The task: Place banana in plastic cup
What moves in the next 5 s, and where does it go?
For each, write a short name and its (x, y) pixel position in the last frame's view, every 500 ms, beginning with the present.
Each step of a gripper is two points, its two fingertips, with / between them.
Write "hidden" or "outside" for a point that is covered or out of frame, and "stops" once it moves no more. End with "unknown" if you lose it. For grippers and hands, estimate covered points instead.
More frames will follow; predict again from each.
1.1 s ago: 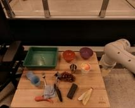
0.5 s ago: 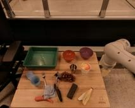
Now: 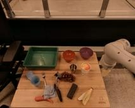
peeled banana: (86, 96) (86, 96) (86, 96) (86, 96) (86, 96) (86, 96) (86, 96) (86, 96) (86, 96) (86, 95) (87, 88)
robot's right gripper: (104, 77)/(101, 64) (104, 77)/(101, 64) (104, 77)/(101, 64) (104, 79)/(98, 66) (104, 87)/(94, 76) (104, 92)/(92, 82) (100, 94)/(88, 85) (97, 97)/(86, 88) (94, 98)/(84, 90) (91, 94)/(88, 92) (92, 89)/(91, 88)

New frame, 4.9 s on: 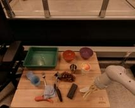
peeled banana: (87, 91) (85, 76) (80, 73) (79, 73) (69, 73) (54, 74) (44, 76) (39, 75) (31, 75) (28, 77) (28, 80)
robot's right gripper: (92, 90)/(91, 90) (90, 78)/(90, 77) (85, 73)/(85, 72) (85, 73)/(84, 72) (75, 73)/(74, 72) (59, 73)/(58, 72) (52, 74)/(51, 73) (49, 73)/(48, 73) (37, 73)/(36, 72) (36, 76)/(29, 73) (38, 80)/(28, 74)

